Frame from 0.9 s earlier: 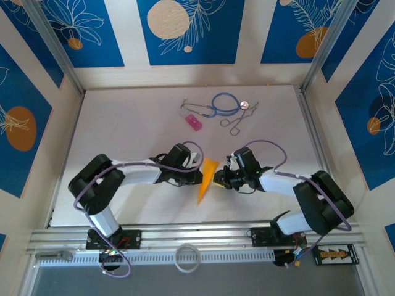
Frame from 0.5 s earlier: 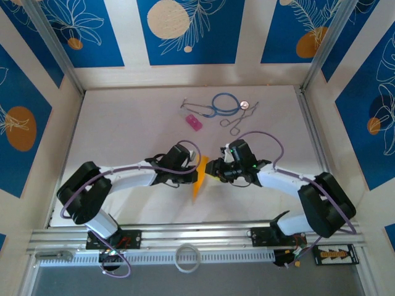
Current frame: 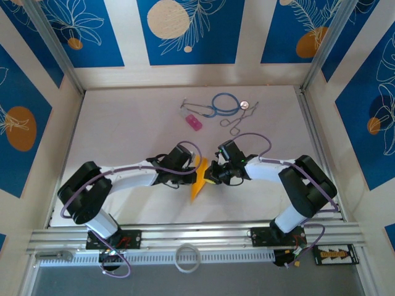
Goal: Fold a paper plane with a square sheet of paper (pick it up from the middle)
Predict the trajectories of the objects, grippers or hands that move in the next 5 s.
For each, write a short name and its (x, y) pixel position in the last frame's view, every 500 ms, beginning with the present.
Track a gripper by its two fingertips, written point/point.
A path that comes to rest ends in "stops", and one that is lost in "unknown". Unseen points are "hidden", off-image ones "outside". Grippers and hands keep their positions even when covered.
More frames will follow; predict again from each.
robot's left gripper: (194, 179)/(195, 179) (195, 181)/(199, 181) (195, 183)/(199, 183) (195, 178)/(201, 179) (195, 176)/(202, 178) (193, 181)/(200, 182) (193, 186)/(200, 186) (196, 185)/(202, 185) (195, 186)/(202, 186) (194, 187)/(201, 187) (195, 187)/(199, 187)

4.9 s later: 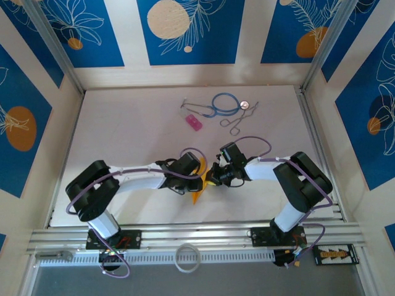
orange paper plane: (200, 177) (201, 177) (201, 177) (200, 177) (193, 171) (191, 170) (191, 169) (191, 168) stops
robot's left gripper: (194, 187)/(199, 187) (196, 186)/(200, 187) (194, 186)/(197, 186) (196, 185)/(197, 186) (186, 177)/(187, 177) (184, 176)/(189, 176) (184, 175)/(191, 175) (183, 175)/(192, 174) (182, 169)/(194, 168) (142, 149)/(164, 146) (106, 154)/(128, 152)
robot's right gripper: (206, 180)/(207, 180) (206, 180)/(207, 180) (206, 180)/(206, 180) (206, 180)/(207, 180) (218, 174)/(221, 176) (220, 174)/(224, 177) (221, 173)/(225, 175) (224, 171)/(227, 174) (227, 170)/(230, 172) (239, 151)/(249, 154) (249, 142)/(264, 142)

